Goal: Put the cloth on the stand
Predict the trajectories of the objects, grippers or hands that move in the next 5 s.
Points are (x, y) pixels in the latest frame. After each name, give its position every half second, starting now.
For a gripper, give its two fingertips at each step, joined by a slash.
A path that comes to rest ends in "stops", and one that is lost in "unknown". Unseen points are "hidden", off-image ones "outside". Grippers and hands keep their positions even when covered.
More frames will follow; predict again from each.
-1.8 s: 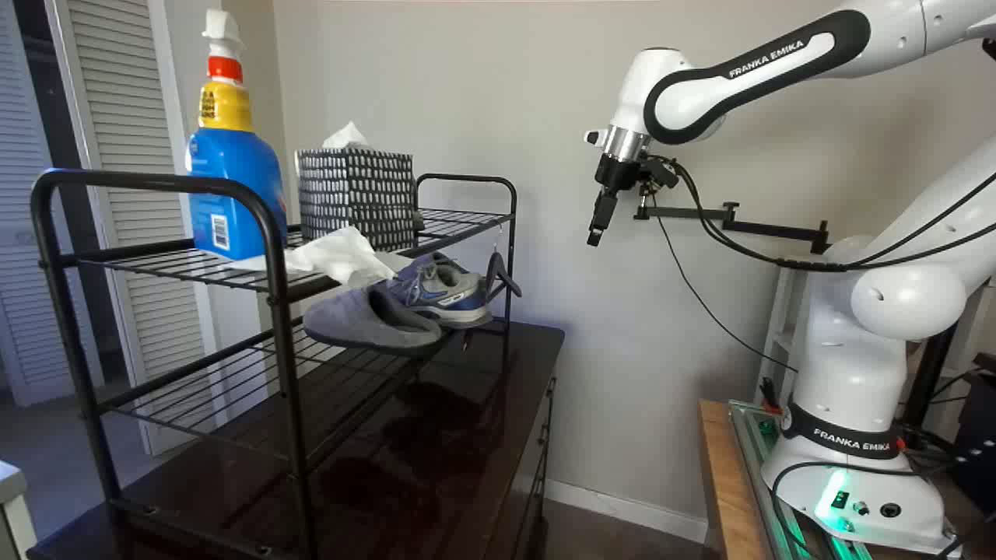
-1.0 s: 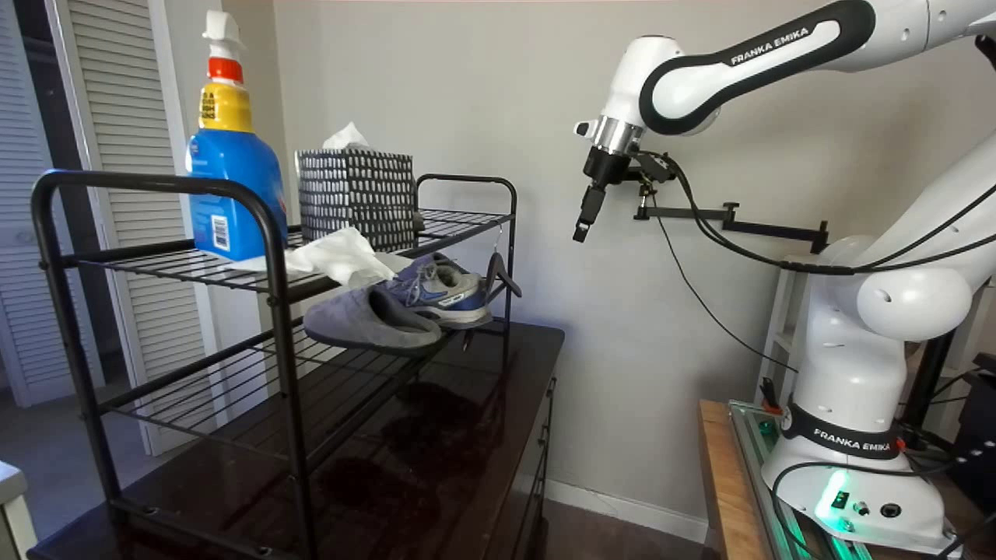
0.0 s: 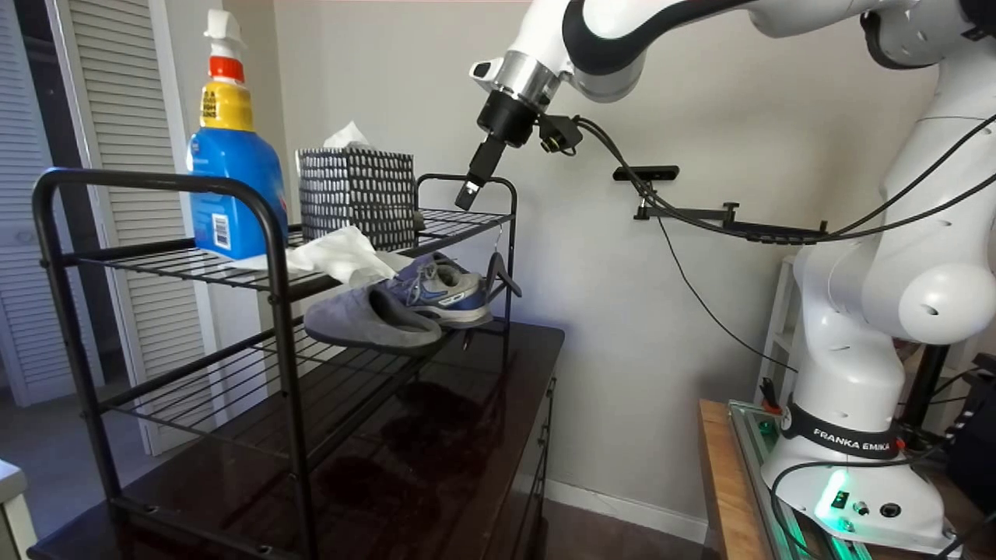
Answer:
gripper: (462, 203)/(461, 207) (450, 199)/(443, 201) (454, 222)/(439, 219) (428, 215)/(413, 208) (394, 213)/(370, 204) (370, 213)/(342, 193) (369, 232)/(339, 214) (351, 249)/(329, 240) (336, 251)/(331, 249) (340, 251)/(324, 245) (349, 238)/(322, 225)

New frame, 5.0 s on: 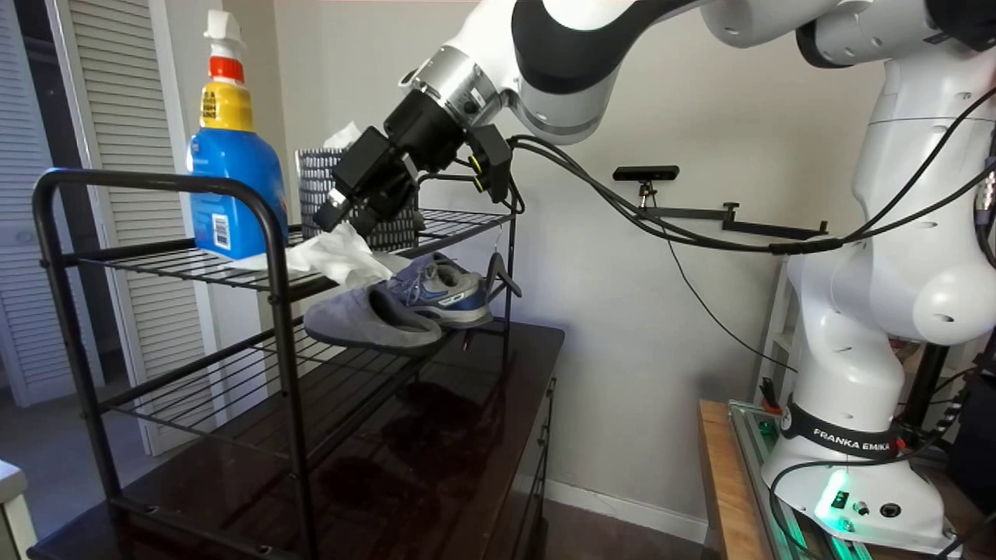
white cloth: (327, 257) (321, 257) (308, 237) (295, 216) (273, 205) (169, 136) (126, 155) (100, 135) (63, 115) (85, 160) (124, 198)
gripper: (349, 238)/(322, 225) (337, 232)/(326, 226) (330, 228)/(330, 228) (296, 169)/(296, 169) (219, 146)/(219, 146) (155, 32)/(155, 32) (150, 76)/(150, 76) outside outside (107, 63)/(107, 63) (174, 119)/(174, 119)

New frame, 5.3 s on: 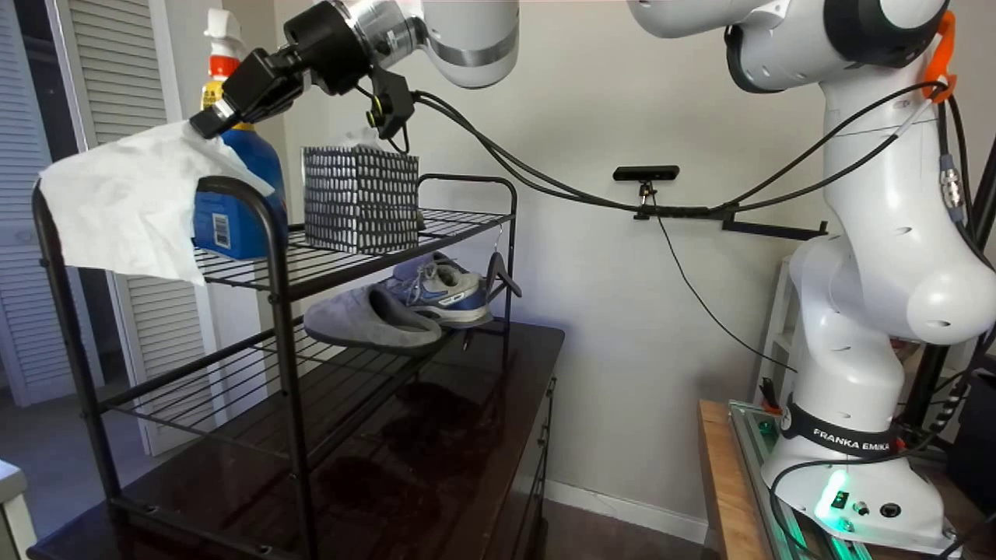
white cloth: (140, 198) (143, 212) (140, 218) (147, 221) (150, 222) (140, 221) (130, 219) stops
gripper: (201, 131)/(201, 131) (217, 151)/(217, 151) (234, 171)/(234, 171) (239, 192)/(239, 192) (234, 201)/(234, 201) (209, 196)/(208, 196) (202, 204)/(202, 204) (200, 207)/(200, 207) (203, 214)/(203, 214) (207, 211)/(197, 219) (221, 185)/(195, 201)

